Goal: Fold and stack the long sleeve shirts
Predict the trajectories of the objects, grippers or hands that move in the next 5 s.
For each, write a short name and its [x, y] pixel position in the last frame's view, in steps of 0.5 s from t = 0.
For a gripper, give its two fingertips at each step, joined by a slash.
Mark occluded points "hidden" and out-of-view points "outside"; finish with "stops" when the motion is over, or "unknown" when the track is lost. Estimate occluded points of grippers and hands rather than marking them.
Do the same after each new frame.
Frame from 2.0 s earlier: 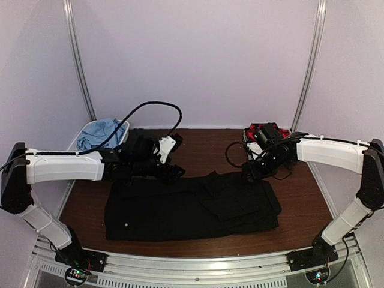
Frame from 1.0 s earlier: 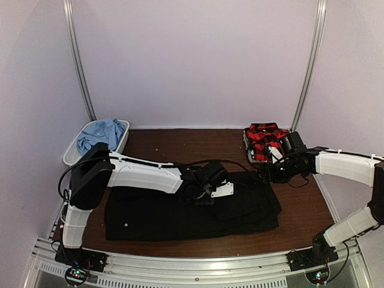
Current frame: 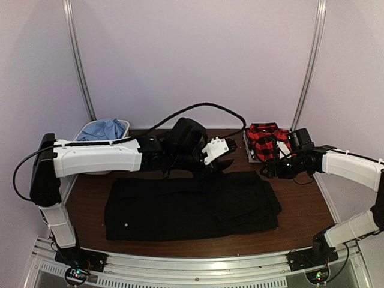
left gripper: [228, 164]/[227, 162] [257, 197]/[256, 195] [275, 229]/[274, 225] [268, 195]/[267, 192] [212, 149]/[211, 146] [164, 152]/[163, 150] [136, 173]/[135, 171] [131, 176]/[131, 173] [125, 166]/[124, 164] [125, 177]/[124, 174] [121, 192]/[120, 189]
right gripper: [266, 178]/[260, 172] [269, 169]/[264, 163] [270, 166]/[266, 160] [269, 167]/[265, 161] [268, 170]/[264, 164] [264, 173]/[259, 167] [256, 179]/[252, 174] [253, 182]/[249, 176] stops

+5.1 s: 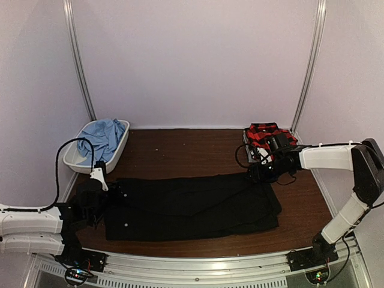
black long sleeve shirt: [189, 208] [189, 207] [188, 205] [183, 199] [186, 199] [189, 203] [191, 204] [196, 194] [202, 189] [207, 190] [207, 190]
left gripper: [120, 194]/[119, 191] [140, 201]/[141, 193] [152, 206]/[155, 196] [149, 214]/[151, 204] [163, 221]/[167, 211] [170, 224]/[174, 214] [171, 224]/[176, 214] [169, 224]/[174, 214] [179, 235]/[187, 225] [180, 242]/[192, 226] [175, 243]/[185, 218]
right gripper: [252, 182]/[247, 176] [249, 191]/[245, 184] [246, 192]/[241, 184] [224, 168]/[220, 161] [214, 158]/[211, 151] [222, 166]/[219, 158] [224, 167]/[220, 159] [218, 156]/[215, 149] [226, 156]/[223, 148] [235, 179]/[230, 169] [235, 219]/[231, 208]

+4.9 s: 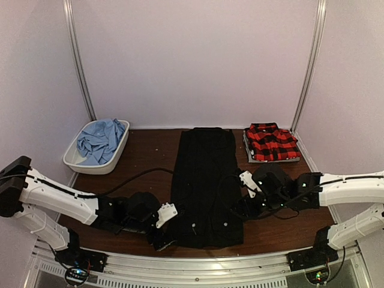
black long sleeve shirt: [207, 190] [207, 190] [207, 190] [205, 192] [204, 194] [203, 194] [203, 195] [205, 197] [205, 185] [205, 180] [206, 177]
left gripper: [174, 242]/[184, 217] [178, 245]/[188, 222] [176, 239]/[183, 229] [173, 236]/[175, 232] [171, 238]/[173, 235] [171, 240]/[172, 237] [171, 241]/[172, 238] [171, 241]/[173, 238] [169, 199]/[171, 196] [173, 185]/[175, 182] [175, 178]/[177, 176]
right gripper: [235, 218]/[230, 207] [236, 223]/[231, 210] [241, 235]/[236, 222] [233, 248]/[229, 236] [225, 254]/[222, 245] [224, 255]/[221, 248] [225, 253]/[223, 248] [228, 250]/[227, 246] [238, 213]/[236, 209] [236, 188]/[234, 185] [236, 179]/[233, 177]

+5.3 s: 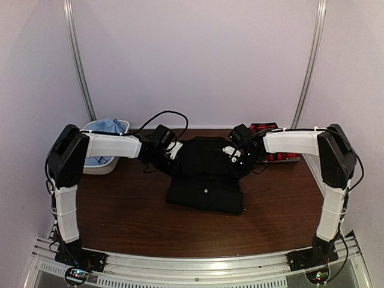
black long sleeve shirt: [206, 176] [206, 176] [206, 177] [206, 179] [206, 184] [204, 190] [204, 191] [203, 193] [203, 197] [204, 198] [207, 202]
left gripper: [176, 176]/[178, 174] [172, 171]/[176, 164] [176, 193]/[182, 185] [179, 213]/[188, 205] [178, 225]/[186, 216] [171, 236]/[179, 225] [161, 231]/[169, 218] [159, 232]/[167, 217] [158, 232]/[166, 217] [162, 232]/[167, 217] [173, 235]/[173, 215]
right gripper: [236, 178]/[233, 175] [240, 167]/[236, 161] [236, 186]/[231, 179] [233, 204]/[227, 197] [238, 210]/[232, 201] [239, 221]/[233, 211] [229, 235]/[224, 226] [223, 243]/[219, 235] [217, 250]/[215, 240] [221, 248]/[218, 239] [228, 249]/[225, 241]

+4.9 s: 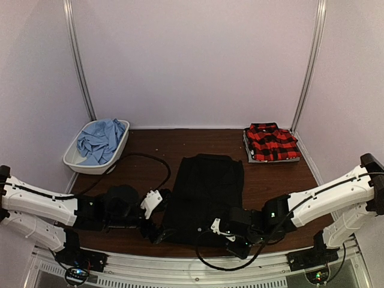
black long sleeve shirt: [206, 201] [209, 207] [211, 207] [211, 206] [210, 207] [208, 208] [204, 211] [202, 224] [202, 215] [204, 206] [204, 205]
left gripper: [172, 232]/[172, 213] [178, 251]/[179, 226] [177, 250]/[181, 231] [177, 237]/[181, 230] [178, 232]/[180, 228] [173, 231]/[175, 228] [165, 236]/[168, 233] [161, 244]/[163, 241] [169, 215]/[171, 212] [180, 194]/[182, 191] [183, 191]/[185, 188]
right gripper: [227, 249]/[224, 241] [233, 250]/[230, 242] [236, 247]/[233, 241] [239, 246]/[236, 242] [237, 251]/[234, 247] [232, 252]/[230, 248] [229, 252]/[227, 248] [230, 258]/[229, 254] [236, 228]/[234, 224] [239, 203]/[237, 199] [236, 198]/[234, 194]

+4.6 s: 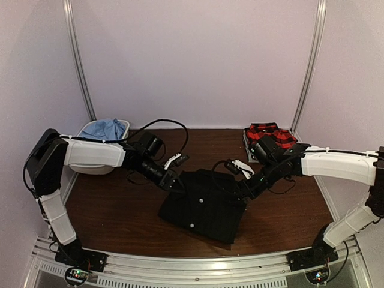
black long sleeve shirt: [204, 205] [204, 204] [204, 204] [199, 209] [191, 219] [189, 222] [193, 216] [194, 214] [193, 215] stops
left gripper: [182, 192]/[184, 189] [184, 191]/[185, 188] [184, 190]/[185, 187] [173, 200]/[174, 196] [157, 212]/[159, 209] [166, 203]/[168, 199] [178, 188]/[180, 185] [177, 185]/[179, 182] [172, 190]/[176, 187] [171, 179]/[176, 176] [174, 184]/[181, 180]
right gripper: [238, 200]/[236, 196] [235, 197]/[233, 194] [232, 202]/[230, 198] [219, 221]/[218, 217] [205, 241]/[203, 237] [213, 225]/[211, 222] [223, 208]/[222, 205] [228, 202]/[226, 199] [231, 202]/[228, 197] [223, 196]/[219, 192] [221, 207]/[216, 201]

